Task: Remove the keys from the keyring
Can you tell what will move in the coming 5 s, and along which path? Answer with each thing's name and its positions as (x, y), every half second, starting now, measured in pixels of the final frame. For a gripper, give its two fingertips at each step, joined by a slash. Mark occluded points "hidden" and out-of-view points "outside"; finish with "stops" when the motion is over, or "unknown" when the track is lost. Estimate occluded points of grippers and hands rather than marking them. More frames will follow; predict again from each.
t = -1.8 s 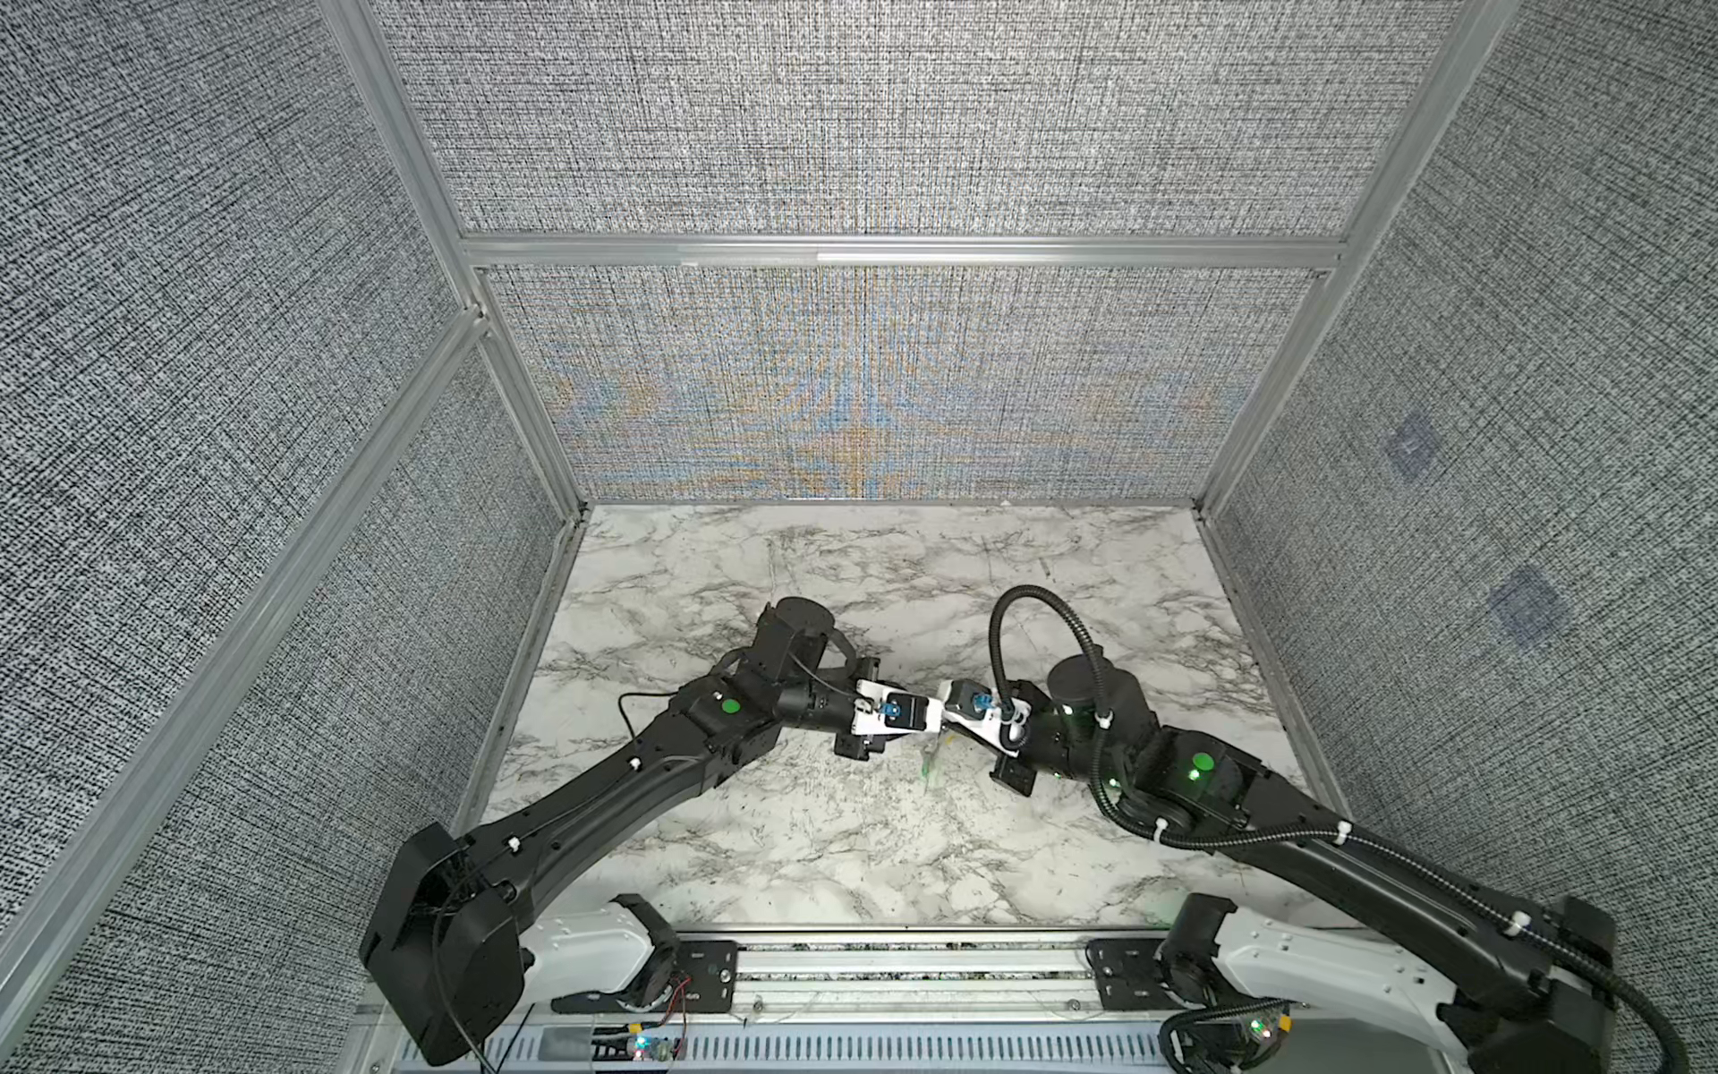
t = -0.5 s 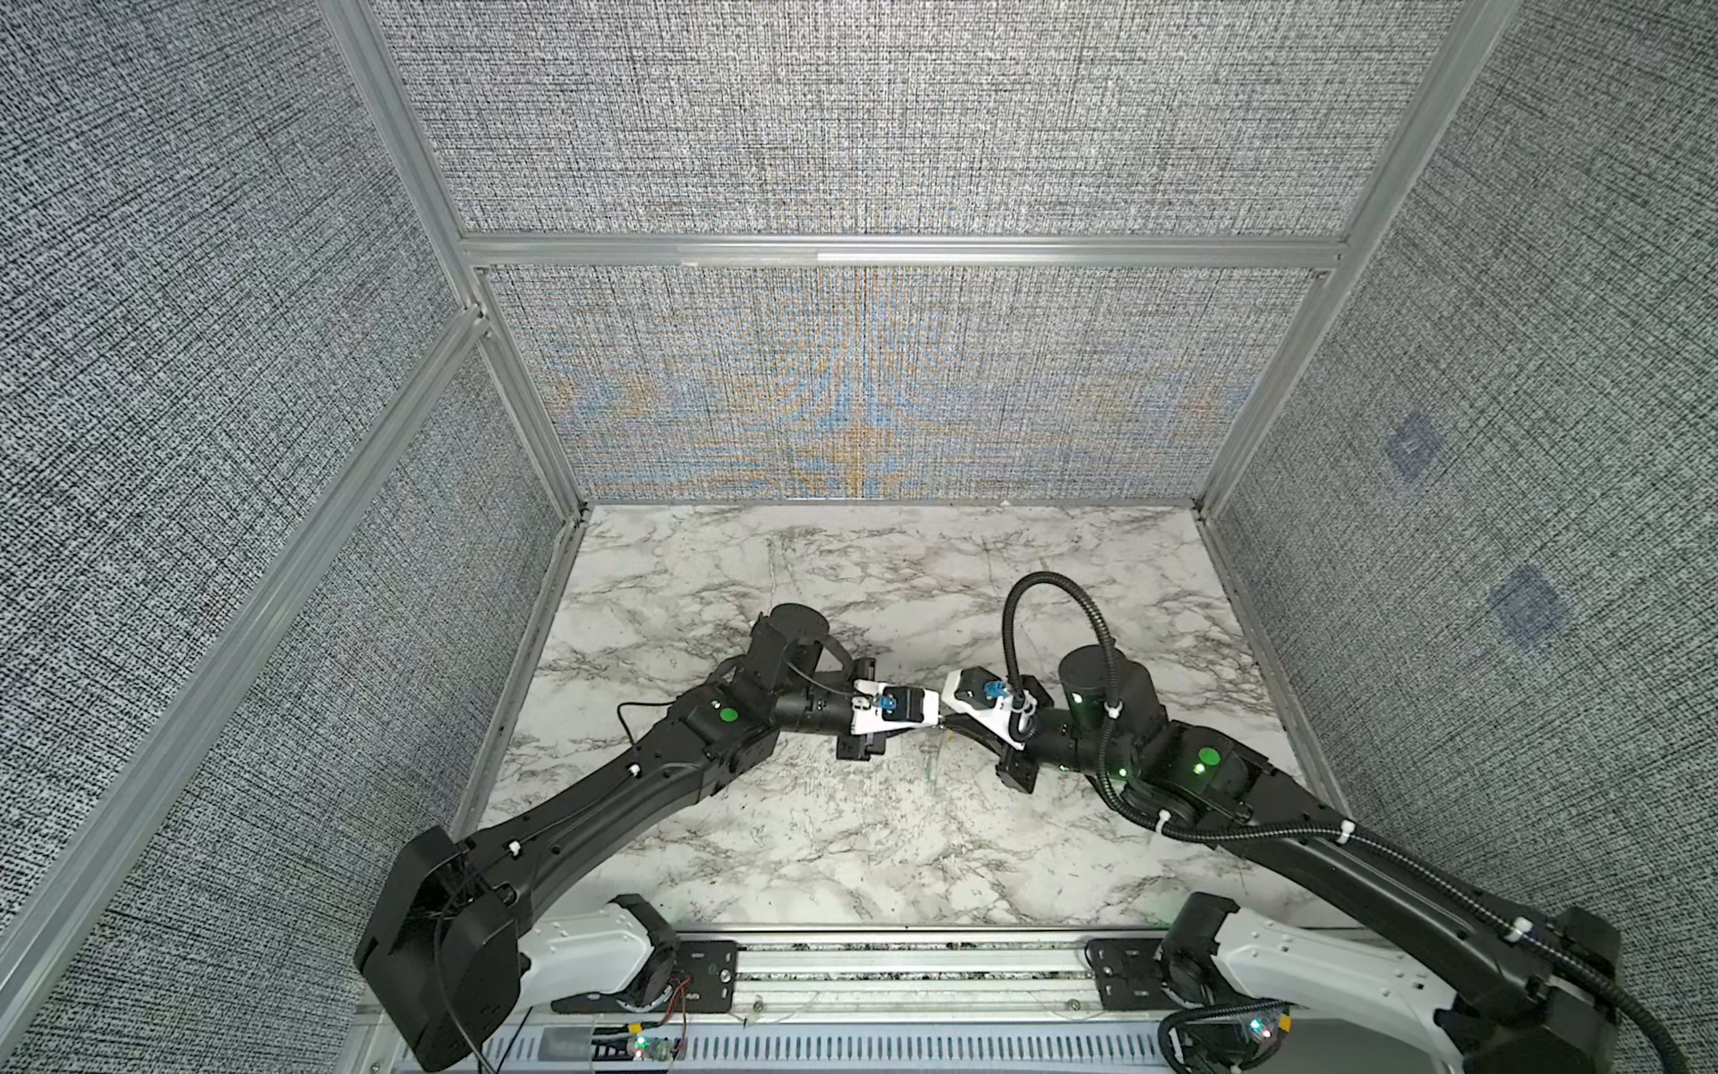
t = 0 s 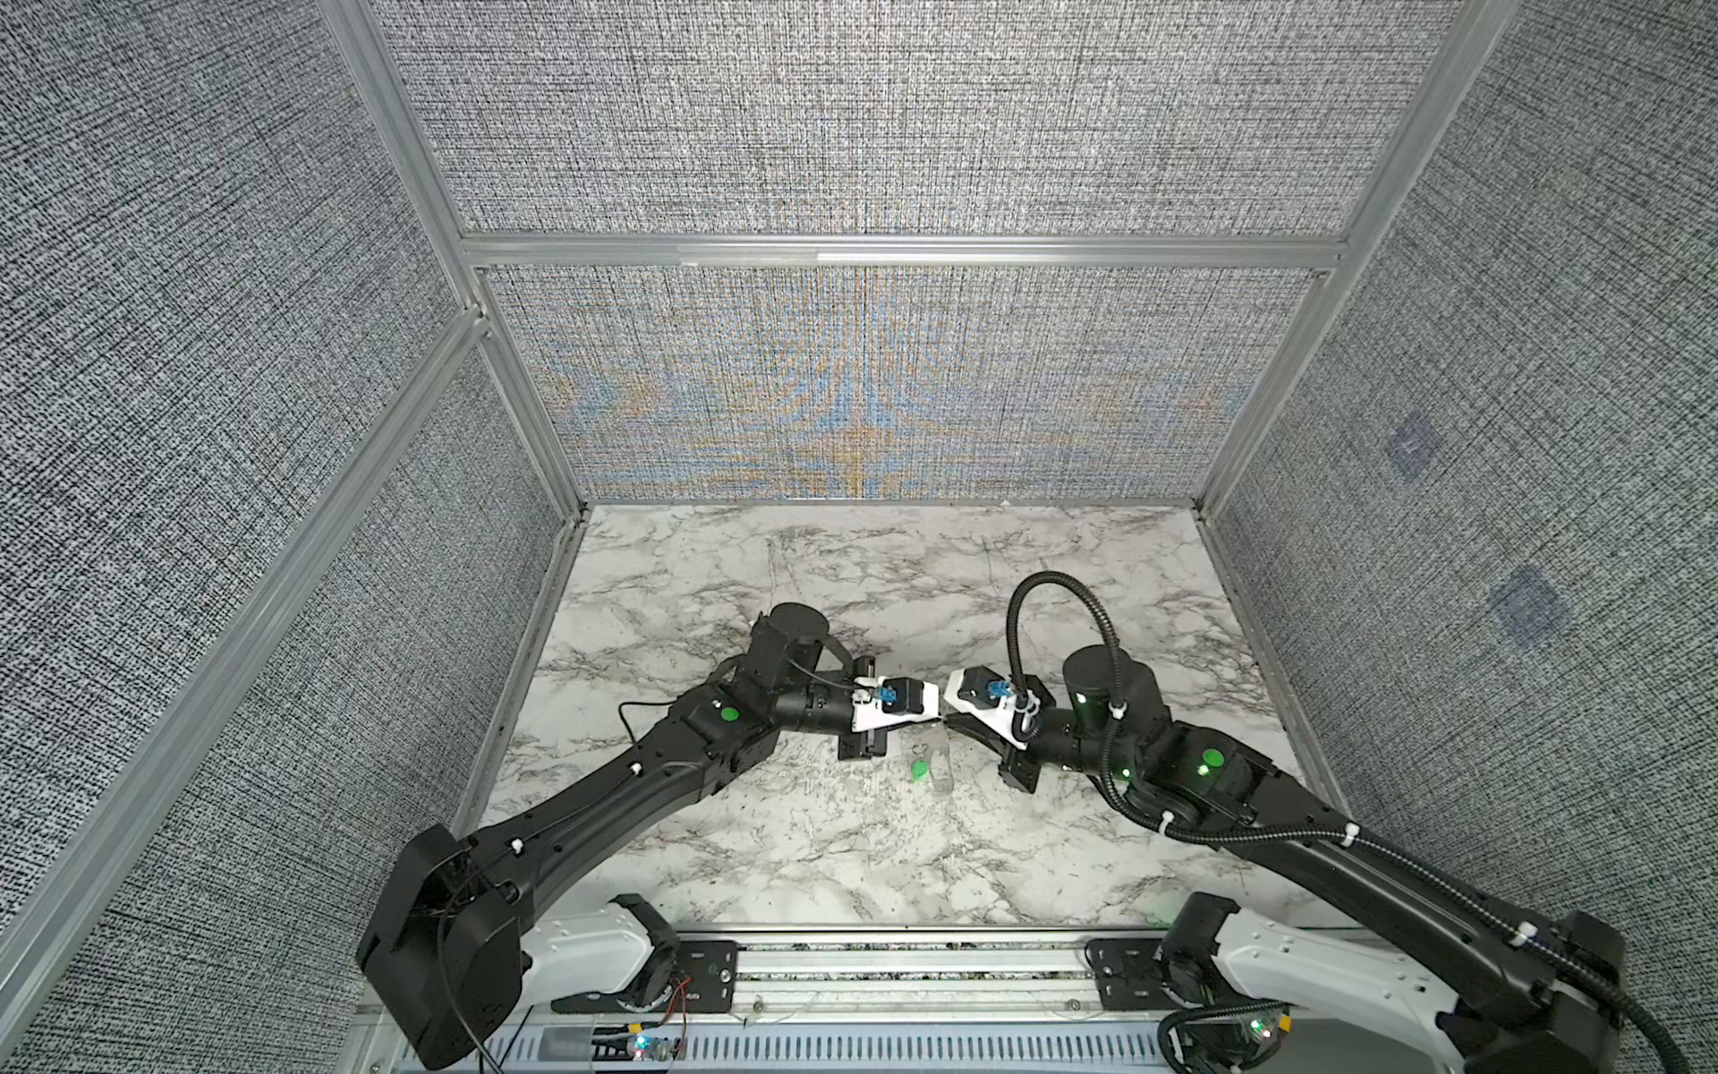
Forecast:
keyring with green-capped key and metal tag: (929, 744) (948, 733) (943, 737) (935, 731) (979, 735) (960, 731) (937, 737) stops

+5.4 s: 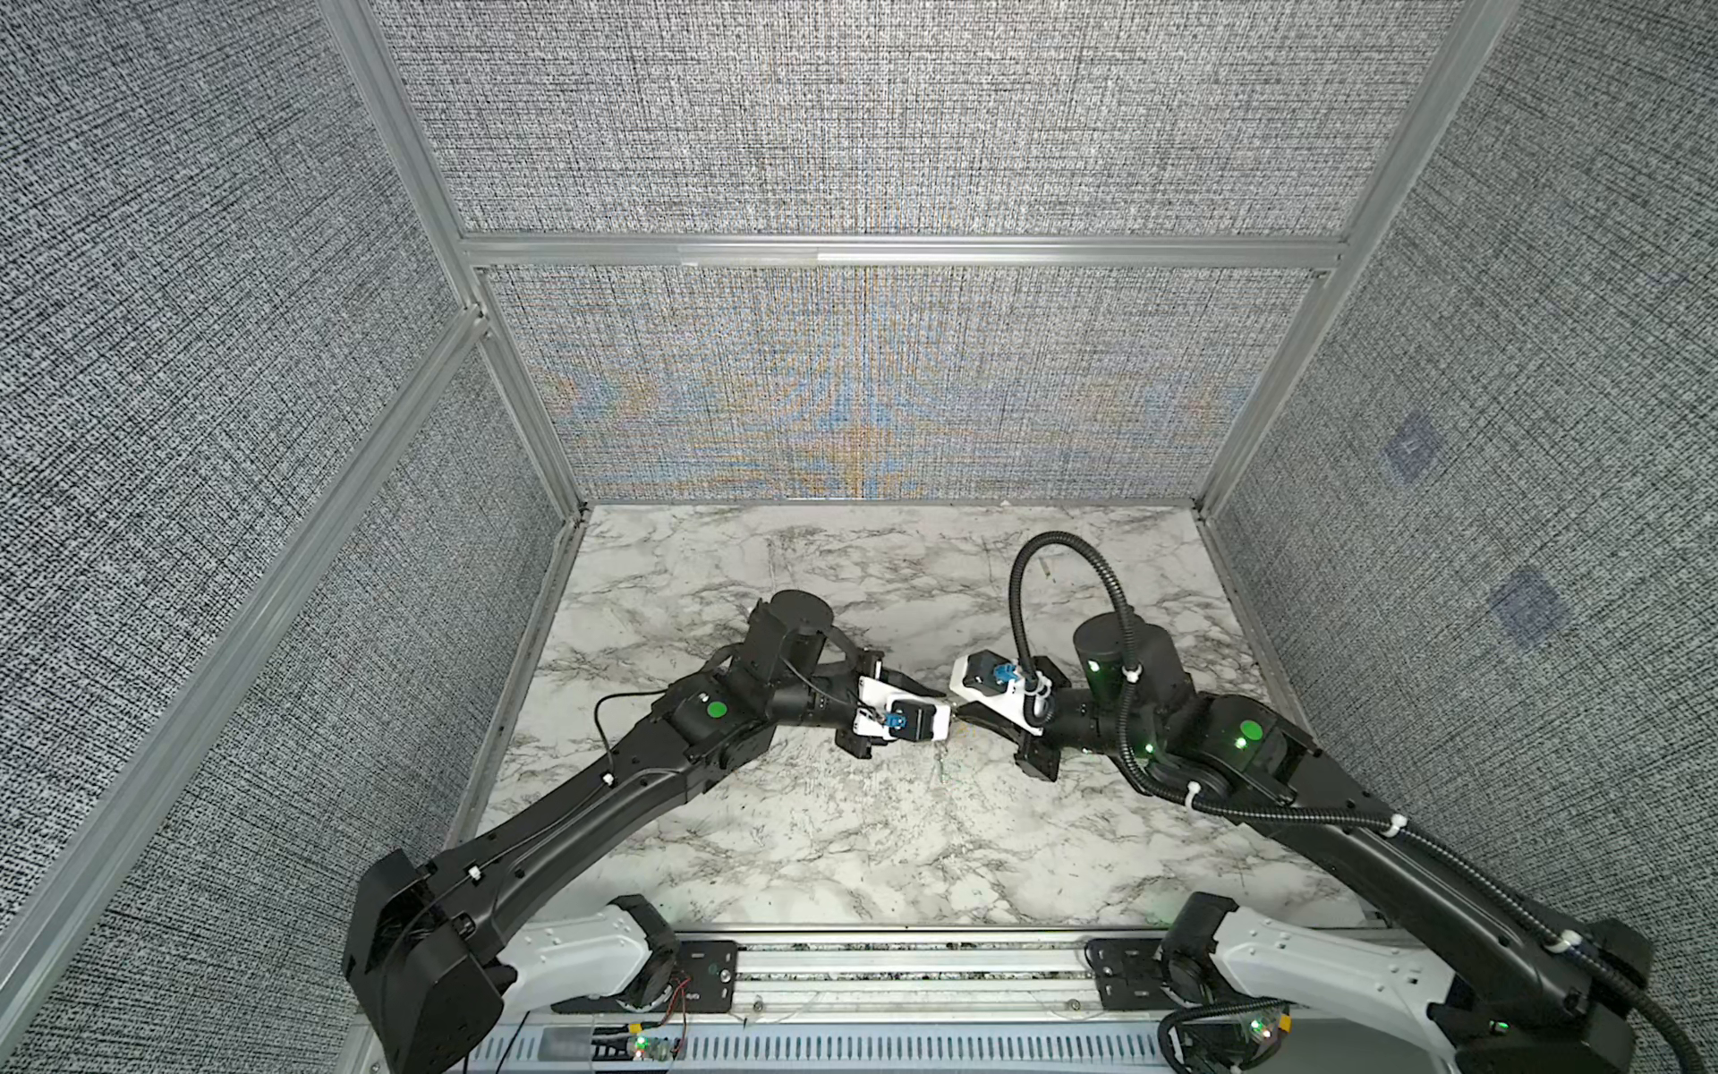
left gripper: (948, 695)/(931, 720) (961, 701)/(948, 720) (966, 712)/(961, 717) (965, 710)/(961, 716) (960, 692)/(960, 697) (957, 673)/(957, 679) (956, 663)/(956, 669) (961, 666)/(961, 671) stops
right gripper: (953, 703)/(953, 709) (953, 709)/(953, 714) (953, 709)/(953, 714) (955, 707)/(956, 716) (961, 698)/(967, 724) (959, 685)/(959, 717) (968, 674)/(965, 709) stops

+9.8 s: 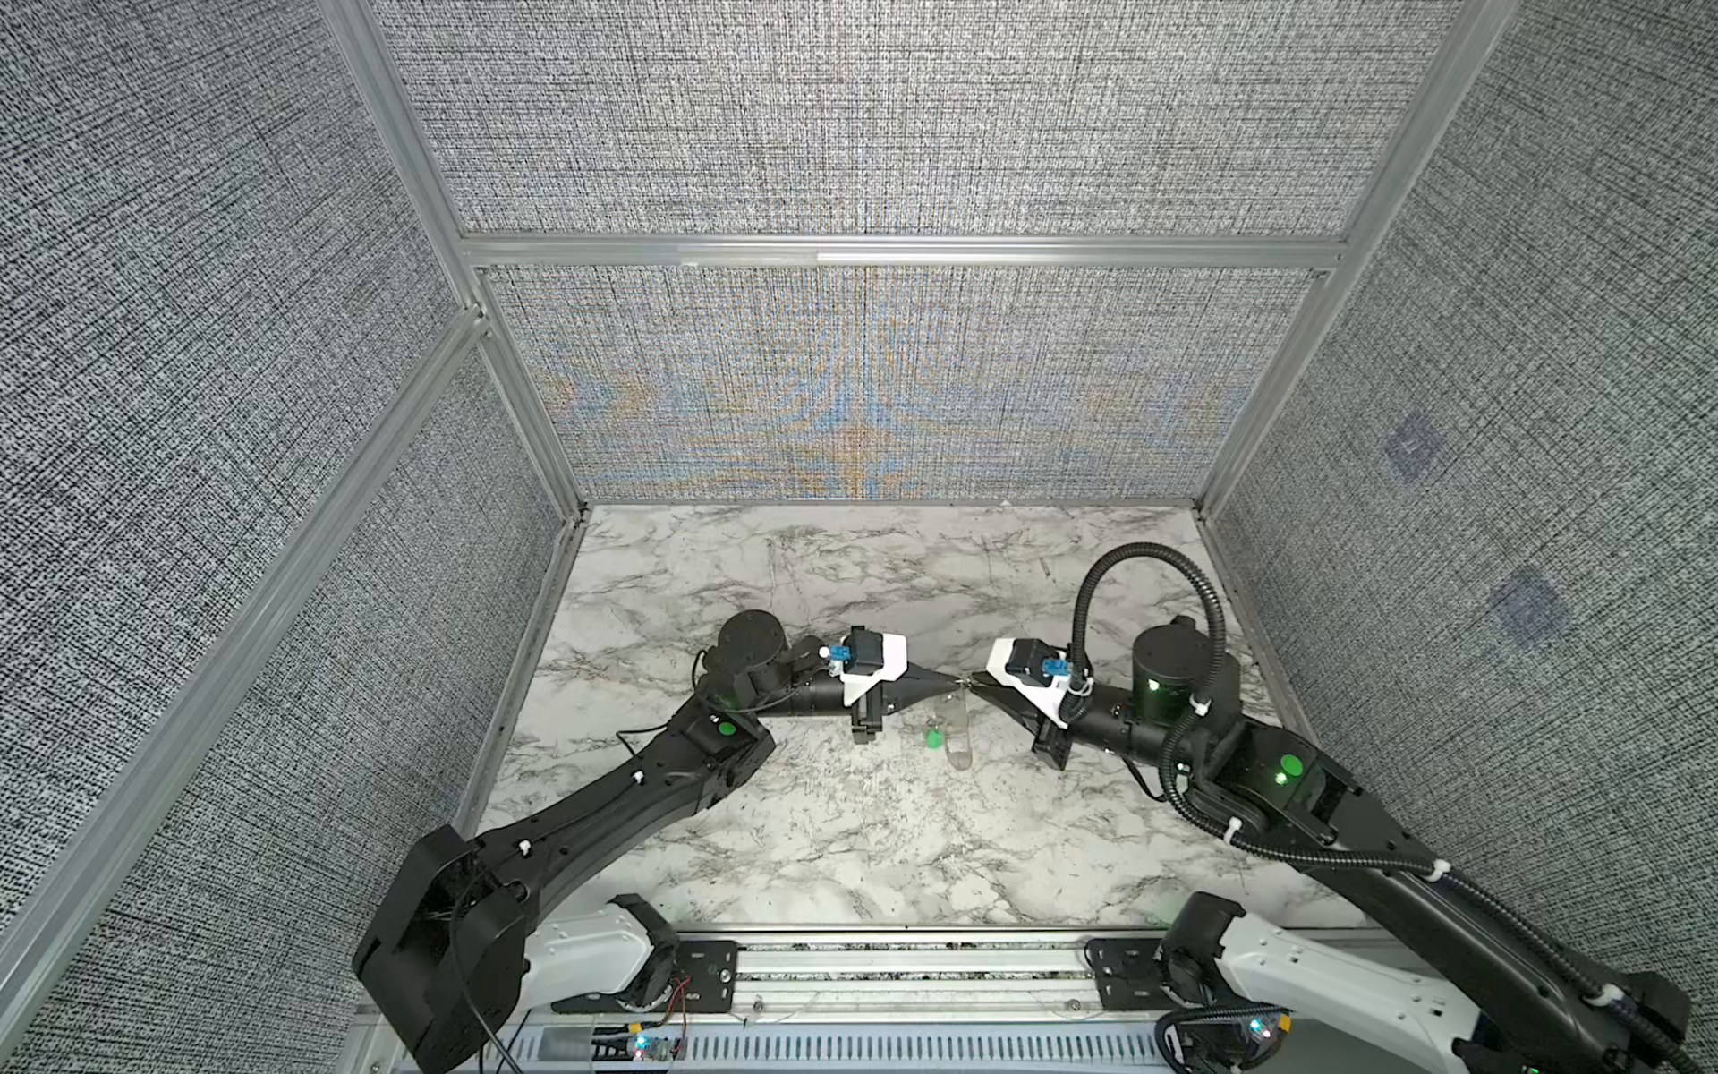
left gripper: (958, 679)/(958, 685) (960, 683)/(960, 689) (961, 687)/(961, 693) (961, 687)/(961, 693) (961, 687)/(961, 693) (961, 672)/(958, 694) (961, 668)/(954, 697) (965, 686)/(951, 711) (974, 700)/(964, 715) (984, 706)/(979, 713) (980, 699)/(979, 704)

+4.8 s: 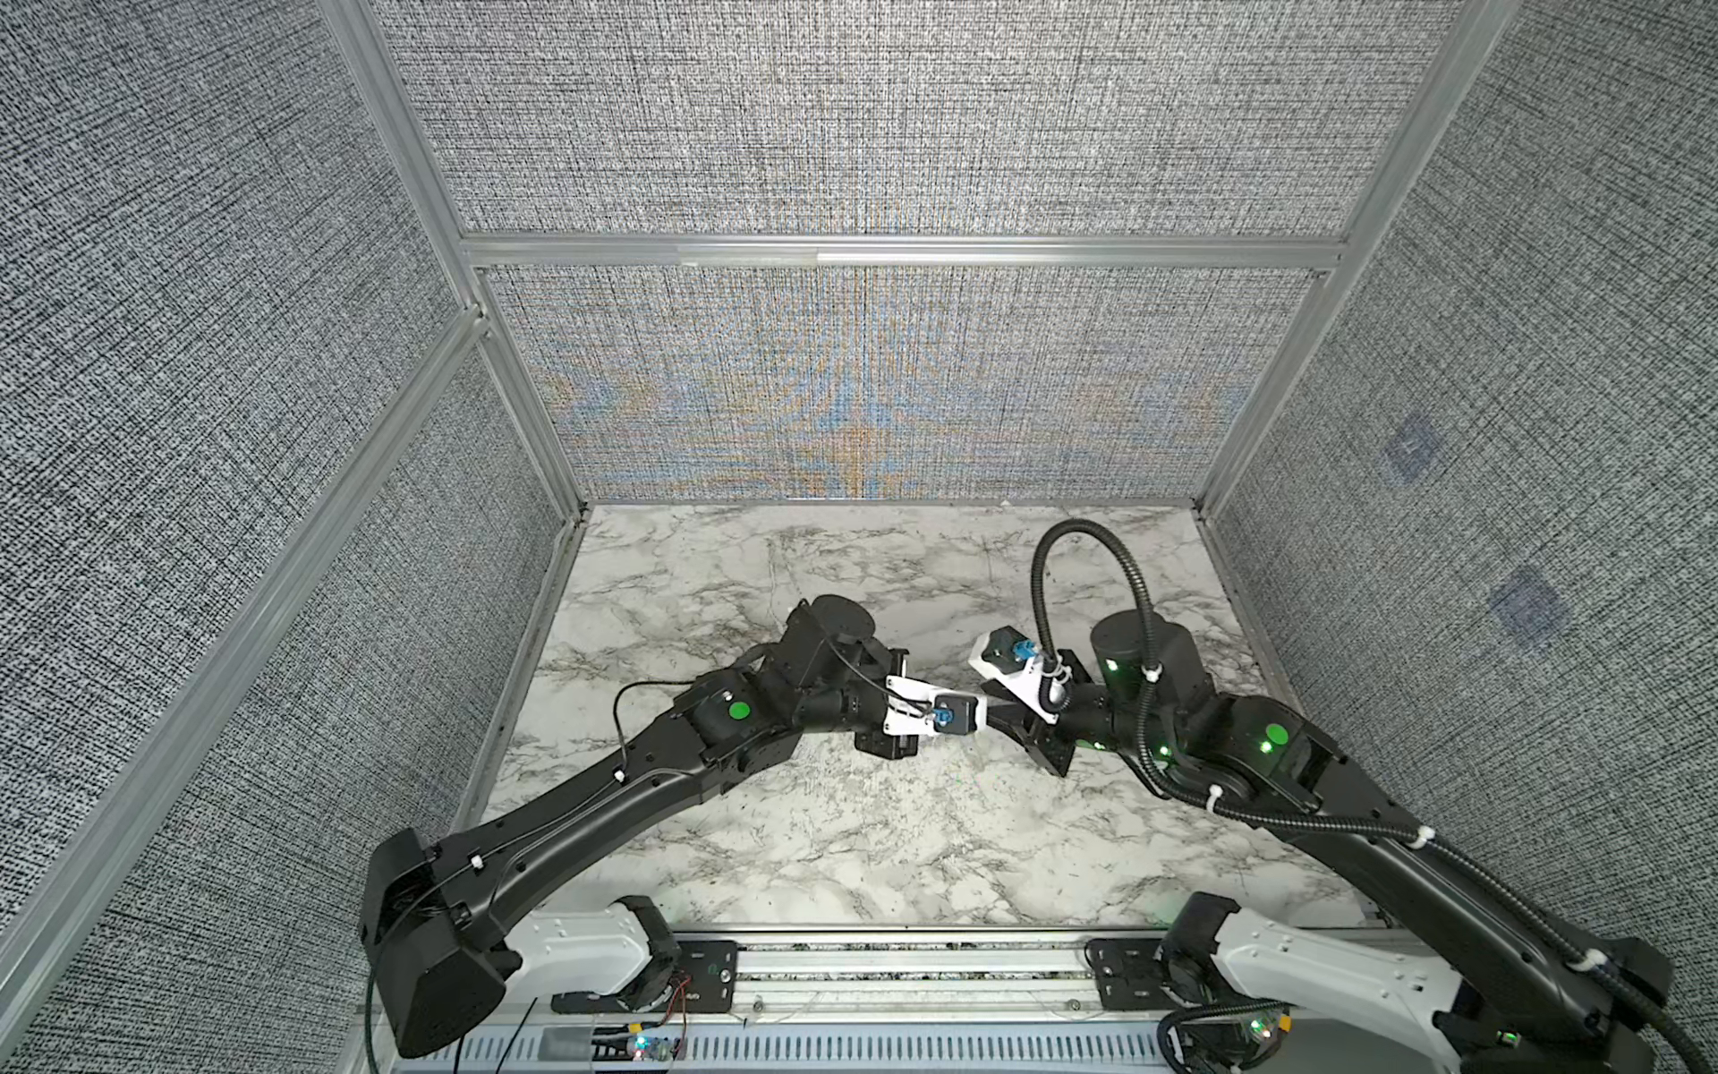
keyring with green-capped key and metal tag: (966, 730) (964, 733) (946, 730) (940, 715) (947, 714) (941, 707) (956, 709) (964, 719) (959, 720) stops
left gripper: (988, 706)/(985, 712) (972, 690)/(972, 695) (964, 680)/(964, 685) (959, 669)/(959, 675) (953, 666)/(953, 671) (957, 665)/(957, 671) (964, 669)/(964, 674) (965, 676)/(965, 681) (966, 680)/(966, 686) (969, 684)/(968, 691) (976, 691)/(973, 699)
right gripper: (977, 690)/(985, 717) (977, 679)/(972, 706) (970, 679)/(969, 691) (969, 674)/(969, 685) (957, 674)/(959, 685) (964, 676)/(965, 685) stops

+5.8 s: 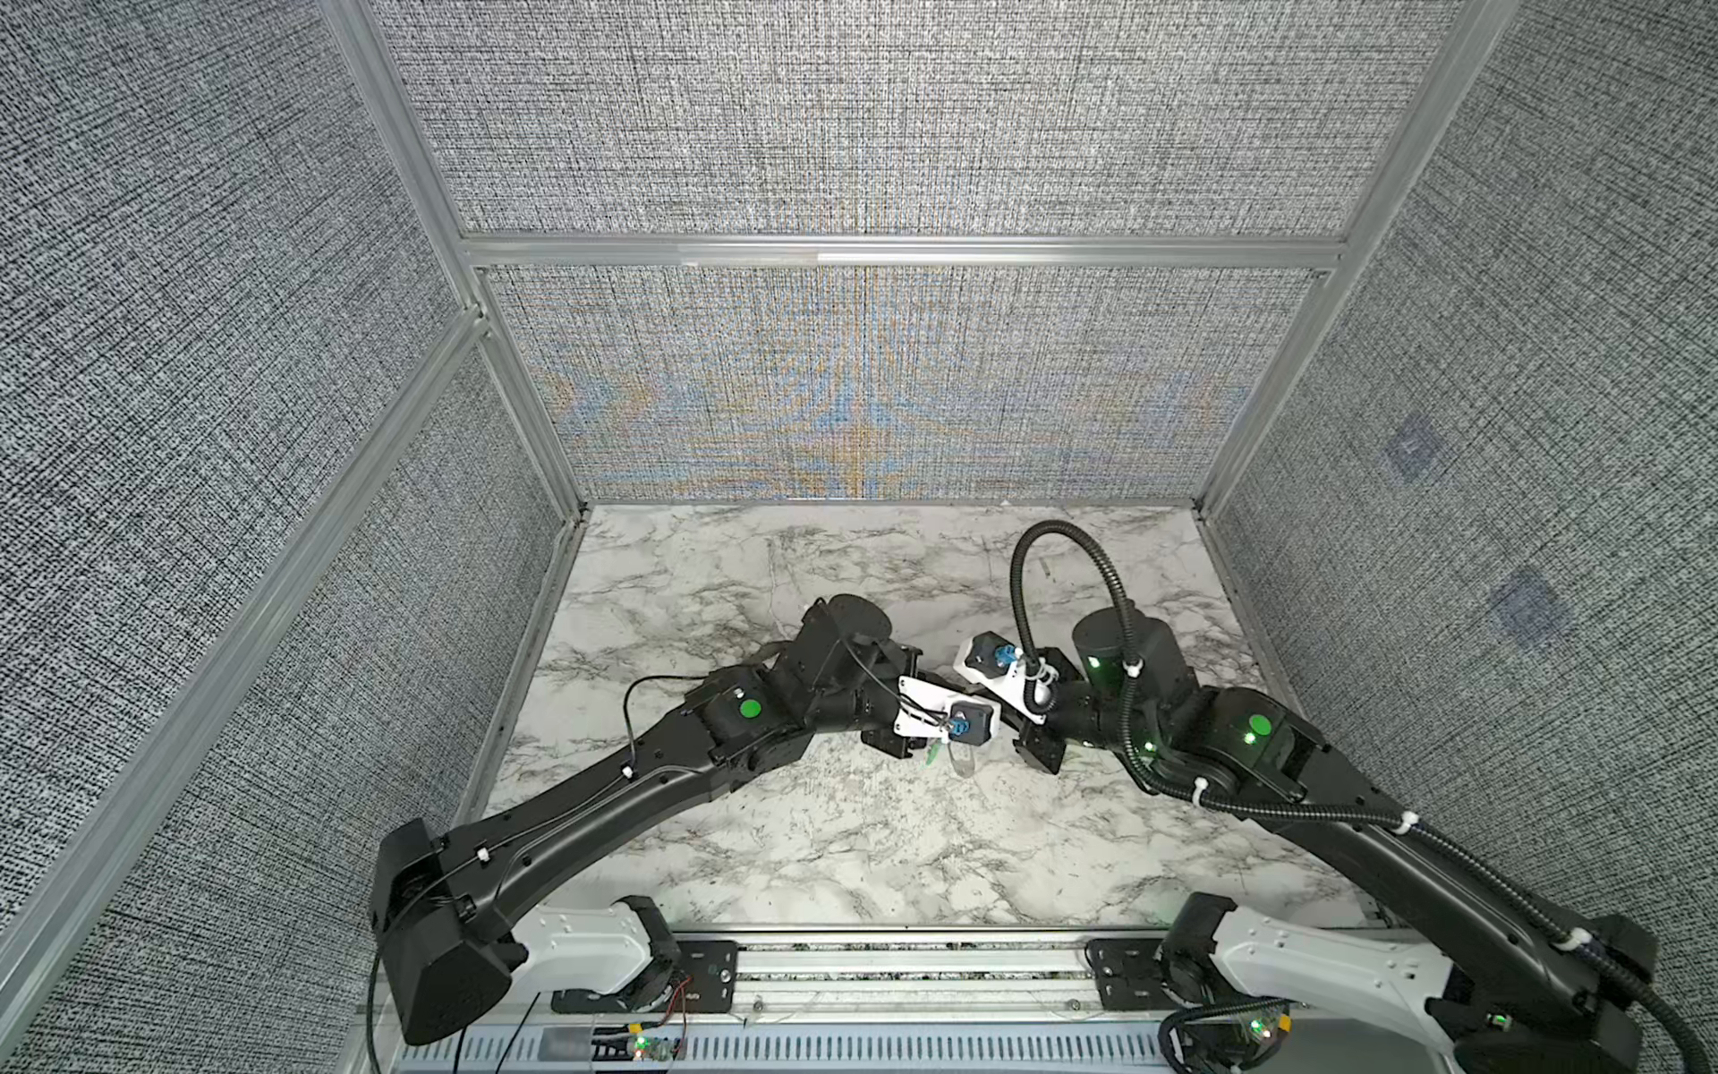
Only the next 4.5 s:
keyring with green-capped key and metal tag: (956, 736) (953, 738) (960, 722) (956, 720) (948, 708) (949, 703) (950, 698) (952, 706) (952, 714) (950, 722)
left gripper: (988, 701)/(980, 712) (990, 701)/(984, 709) (988, 690)/(988, 695) (975, 676)/(975, 681) (966, 662)/(966, 667) (963, 656)/(963, 661) (961, 650)/(961, 655) (962, 662)/(962, 667) stops

